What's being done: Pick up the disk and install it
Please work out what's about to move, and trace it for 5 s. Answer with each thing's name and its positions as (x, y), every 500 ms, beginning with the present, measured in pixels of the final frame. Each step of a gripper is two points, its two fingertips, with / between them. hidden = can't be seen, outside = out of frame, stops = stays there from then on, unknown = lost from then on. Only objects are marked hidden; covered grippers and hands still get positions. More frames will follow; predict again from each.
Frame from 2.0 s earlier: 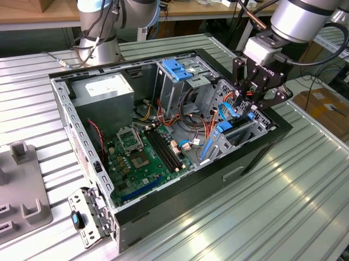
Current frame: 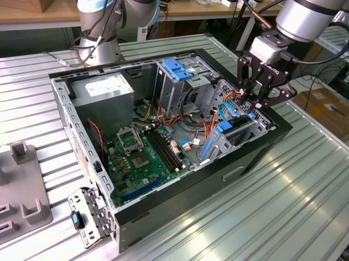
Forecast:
gripper: (243, 103)/(252, 110) (246, 102)/(254, 109) (246, 101)/(255, 108) (246, 101)/(255, 108) (247, 101)/(255, 108) (248, 101)/(256, 108) (249, 100)/(257, 107) stops

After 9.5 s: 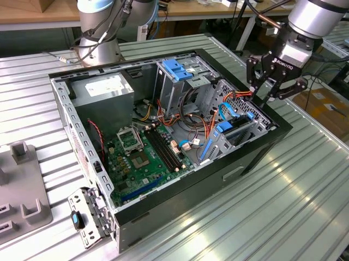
gripper: (252, 98)/(262, 103) (251, 97)/(261, 102) (251, 95)/(261, 100) (252, 95)/(262, 99) (252, 95)/(262, 99) (251, 95)/(261, 99) (251, 94)/(261, 97) (250, 91)/(260, 95) stops

